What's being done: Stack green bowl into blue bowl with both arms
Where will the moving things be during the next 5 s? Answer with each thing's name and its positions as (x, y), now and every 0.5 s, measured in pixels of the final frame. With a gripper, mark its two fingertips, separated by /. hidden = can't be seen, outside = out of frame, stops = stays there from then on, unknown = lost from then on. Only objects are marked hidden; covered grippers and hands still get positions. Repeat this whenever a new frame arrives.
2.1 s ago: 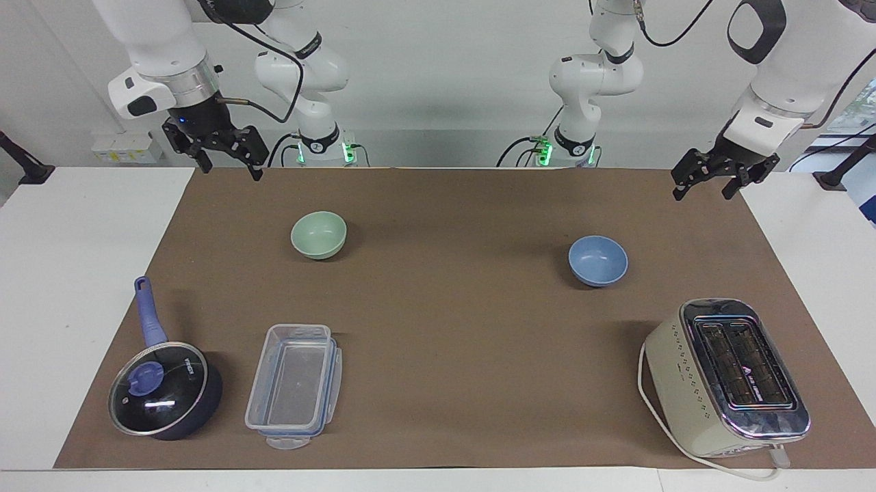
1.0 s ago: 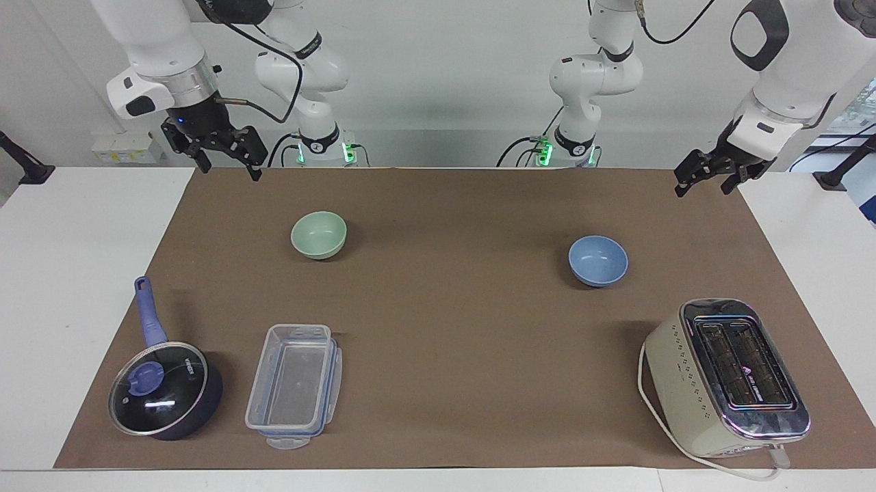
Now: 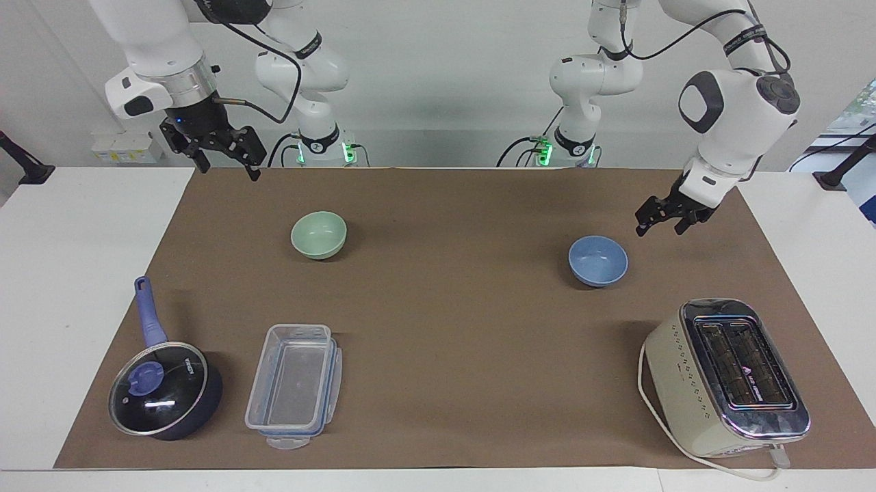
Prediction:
blue bowl: (598, 261) (598, 261) (597, 261) (591, 260) (585, 257) (581, 252) (573, 240) (550, 237) (500, 233) (462, 227) (458, 225)
robot's left gripper: (644, 234)/(680, 231) (620, 249)/(654, 247) (599, 256)/(631, 254) (600, 258)/(615, 257) (611, 261)/(612, 261) (626, 250)/(627, 250) (612, 241)/(614, 241) (559, 242)/(561, 242) (505, 237)/(507, 237) (478, 228)/(482, 228) (490, 239)/(519, 236)

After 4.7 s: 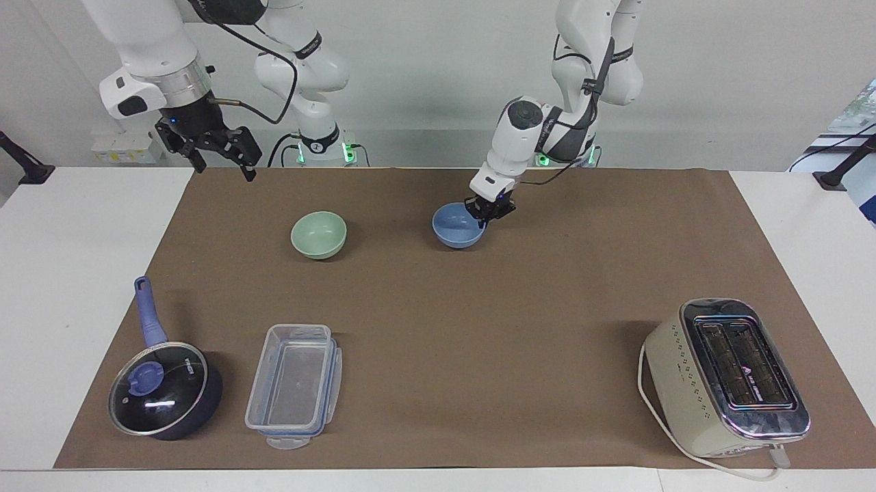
green bowl: (319, 235) (319, 235) (319, 235) (319, 235) (319, 235) (319, 235) (320, 235) (336, 228) (384, 216) (435, 206) (452, 211)
robot's left gripper: (475, 230)/(490, 230) (512, 248)/(544, 241) (588, 255)/(624, 253) (657, 238)/(700, 238) (682, 210)/(730, 209) stops
robot's right gripper: (203, 168)/(250, 176) (202, 168)/(249, 176) (206, 176)/(251, 183) (226, 196)/(267, 200) (265, 226)/(301, 226) (276, 237)/(310, 236) (290, 241)/(306, 240) (306, 235)/(307, 235) (355, 223)/(357, 223) (409, 210)/(411, 210) (424, 216)/(426, 216)

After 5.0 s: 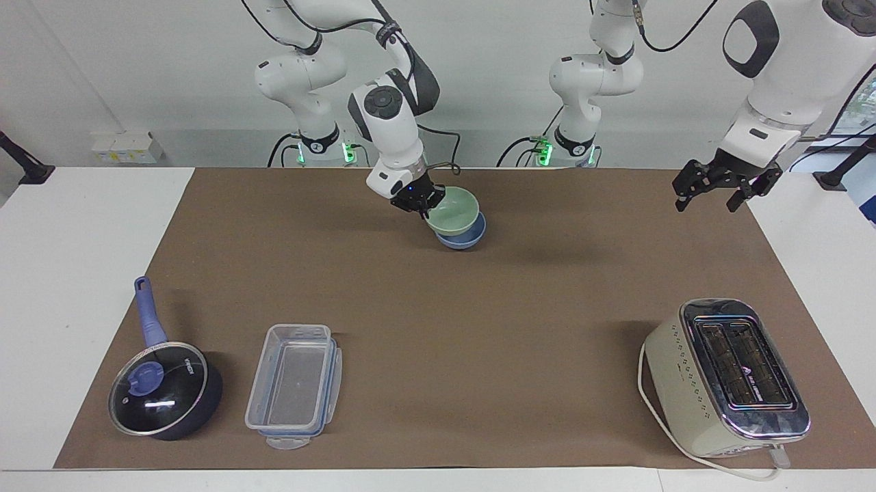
robot's right gripper: (425, 216)/(426, 216) (429, 216)/(431, 215) (433, 220)/(435, 220) (430, 221)/(440, 220) (427, 219)/(445, 216) (345, 204)/(379, 200) (242, 186)/(289, 188) (206, 173)/(257, 178) (198, 173)/(248, 179) (201, 173)/(250, 179) (204, 168)/(253, 175)

